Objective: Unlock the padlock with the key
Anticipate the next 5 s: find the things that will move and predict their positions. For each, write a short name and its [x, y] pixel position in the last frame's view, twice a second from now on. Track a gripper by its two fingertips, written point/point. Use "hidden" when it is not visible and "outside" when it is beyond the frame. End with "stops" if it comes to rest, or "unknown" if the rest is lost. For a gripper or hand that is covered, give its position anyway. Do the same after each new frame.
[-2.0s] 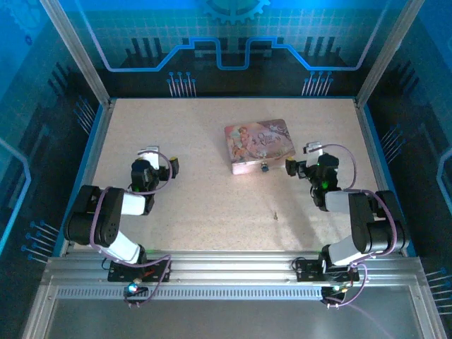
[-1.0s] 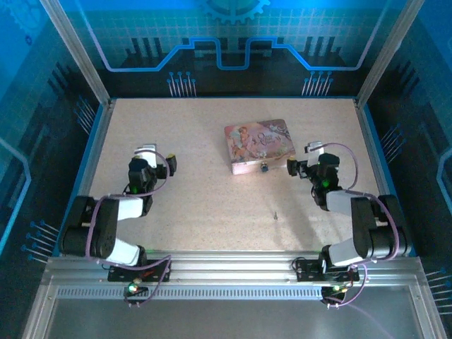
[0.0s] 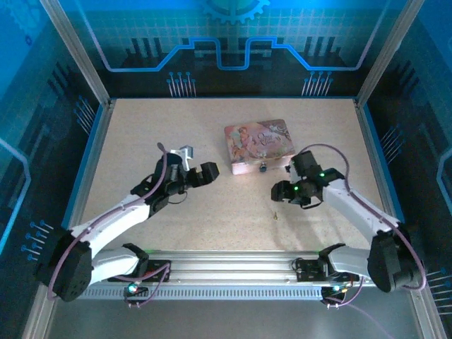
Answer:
small metal key: [275, 216] [275, 216] hidden hidden hidden hidden hidden hidden hidden [225, 162] [228, 158]
robot's left gripper: [199, 173]/[217, 168] [215, 177]/[231, 172] [215, 177]/[231, 172] [215, 177]/[231, 172] [214, 176]/[230, 171] [218, 174]/[229, 167] [227, 172]/[231, 156] [231, 171]/[227, 152] [230, 169]/[226, 155] [228, 167]/[226, 160] [227, 162]/[226, 162]
robot's right gripper: [274, 197]/[288, 199] [276, 215]/[285, 215] [273, 217]/[280, 217] [275, 218]/[280, 218] [276, 216]/[277, 216] [268, 193]/[268, 193] [253, 168]/[253, 168] [231, 163]/[232, 163] [226, 163]/[226, 163] stops

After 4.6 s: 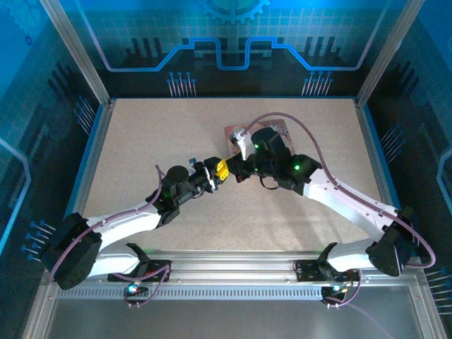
small metal key: [225, 162] [228, 157] [231, 150] [234, 142] [236, 134] [236, 133] [235, 134] [239, 137] [253, 145] [276, 153] [298, 159]
robot's left gripper: [228, 166]/[226, 161] [227, 162]/[227, 162] [228, 135]/[228, 135] [235, 120]/[235, 120] [238, 120]/[239, 120] [238, 121]/[239, 121] [238, 121]/[238, 121] [237, 120]/[237, 120] [225, 117]/[238, 122] [229, 135]/[246, 138] [266, 146]/[283, 149]
robot's right gripper: [227, 162]/[227, 162] [228, 164]/[228, 164] [243, 153]/[250, 150] [248, 137]/[249, 132] [239, 138]/[240, 135] [235, 137]/[235, 134] [234, 137]/[234, 135] [234, 135]/[234, 135] [242, 142]/[242, 142] [276, 153]/[276, 153] [311, 169]/[311, 169]

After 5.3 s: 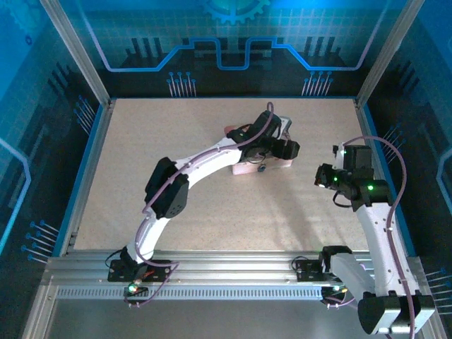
pink illustrated tin box: [259, 146] [257, 148] [250, 153] [243, 157] stops
small metal padlock: [262, 167] [258, 170] [248, 174] [235, 179] [234, 179] [234, 178] [234, 177] hidden hidden hidden hidden
small metal key: hidden hidden hidden [289, 177] [270, 174] [260, 167] [251, 161] stops
robot's left gripper: [278, 146]/[295, 151] [276, 151]/[292, 158] [263, 161]/[279, 167] [250, 168]/[268, 175] [218, 171]/[236, 174] [219, 182]/[235, 185] [226, 180]/[239, 183] [227, 182]/[239, 185] [230, 182]/[240, 184] stops
robot's right gripper: [320, 173]/[320, 173] [320, 175]/[321, 175] [315, 177]/[315, 177] [292, 182]/[292, 182] [267, 175]/[267, 175] [255, 164]/[255, 164] stops

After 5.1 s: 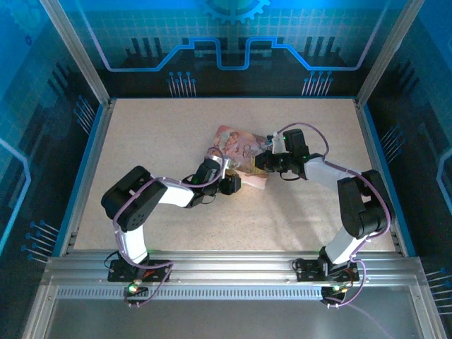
small metal key: [251, 161] [251, 161] [251, 165] [251, 179] [251, 190] [247, 186] [247, 184] [247, 182] [247, 180] stops
robot's left gripper: [232, 180]/[240, 181] [233, 180]/[239, 181] [234, 179]/[238, 180] [236, 178]/[240, 178] [238, 178]/[242, 176] stops
robot's right gripper: [253, 163]/[253, 163] [253, 163]/[253, 163] [255, 163]/[255, 163] [259, 178]/[259, 178] [253, 194]/[253, 194] [248, 190]/[248, 190] [250, 184]/[250, 184] [250, 183]/[250, 183] [249, 183]/[249, 183] stops

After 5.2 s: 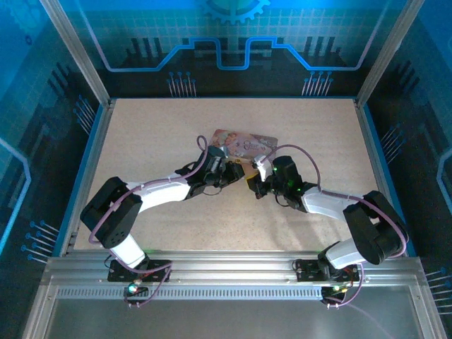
robot's left gripper: [240, 175]/[243, 173] [240, 174]/[243, 173] [239, 174]/[242, 172] [239, 173]/[242, 171] [238, 172]/[242, 170] [239, 173]/[242, 171] [232, 184]/[243, 177] [224, 185]/[233, 177] [229, 186]/[236, 178] [237, 182]/[240, 179] [237, 181]/[238, 180]

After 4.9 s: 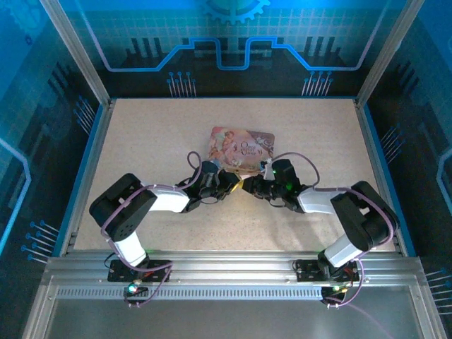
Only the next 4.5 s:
robot's right gripper: [241, 185]/[243, 187] [249, 177]/[258, 173] [245, 195]/[250, 180] [241, 194]/[242, 184] [241, 190]/[242, 181] [240, 186]/[241, 179] [242, 182]/[243, 177] [241, 180]/[241, 180] [239, 180]/[239, 180] [238, 184]/[238, 184]

